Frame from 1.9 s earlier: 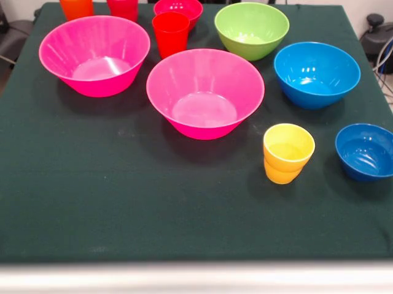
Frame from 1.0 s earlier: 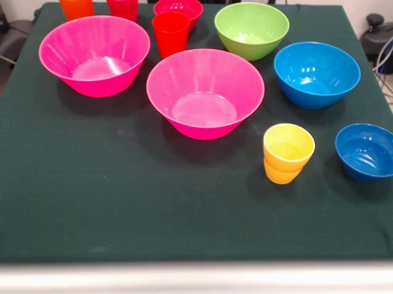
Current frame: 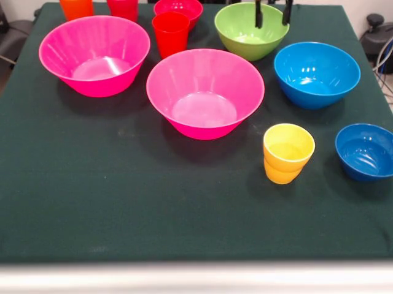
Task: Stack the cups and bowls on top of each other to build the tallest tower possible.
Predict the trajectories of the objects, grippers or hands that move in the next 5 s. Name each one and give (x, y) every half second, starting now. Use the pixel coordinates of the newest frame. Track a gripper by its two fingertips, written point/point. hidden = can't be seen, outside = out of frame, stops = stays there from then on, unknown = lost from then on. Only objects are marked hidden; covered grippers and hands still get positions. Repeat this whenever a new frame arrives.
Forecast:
robot gripper: (259, 28)/(285, 24) (248, 33)/(272, 31) (237, 39)/(261, 38) (236, 40)/(259, 40) (235, 40)/(257, 40) (231, 39)/(255, 42) (231, 40)/(256, 43) (232, 40)/(257, 39) (238, 45)/(265, 43) (245, 57)/(274, 55) (248, 77)/(277, 75)

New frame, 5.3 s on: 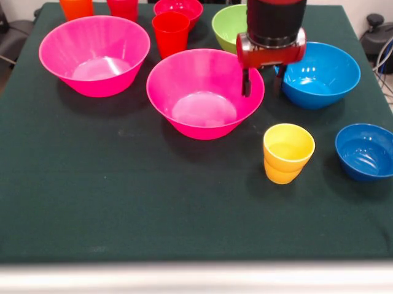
large pink bowl: (205, 94) (211, 90) (212, 90) (199, 92) (195, 96) (194, 101) (182, 123) (166, 148) (155, 162) (154, 162) (150, 168)
robot gripper: (246, 96)/(276, 95) (245, 114)/(274, 111) (243, 117)/(265, 114) (235, 114)/(250, 115) (231, 118)/(245, 121) (228, 126)/(243, 129) (221, 148)/(236, 151) (210, 173)/(226, 173) (193, 194)/(222, 194) (187, 198)/(224, 198) (190, 173)/(225, 174)

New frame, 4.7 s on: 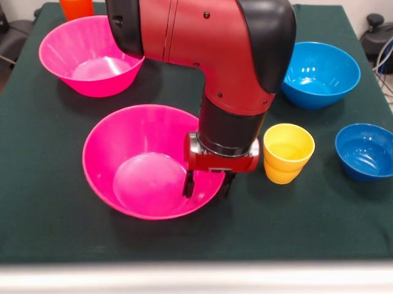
large pink bowl: (154, 162) (148, 171) stops
robot gripper: (187, 197)/(224, 197) (192, 157)/(225, 159) (207, 143)/(243, 144) (241, 124)/(278, 124) (256, 106)/(292, 105) (253, 112)/(286, 110) (252, 118)/(285, 116) (253, 118)/(286, 117) (255, 119)/(289, 116) (257, 125)/(292, 123) (257, 133)/(294, 132)

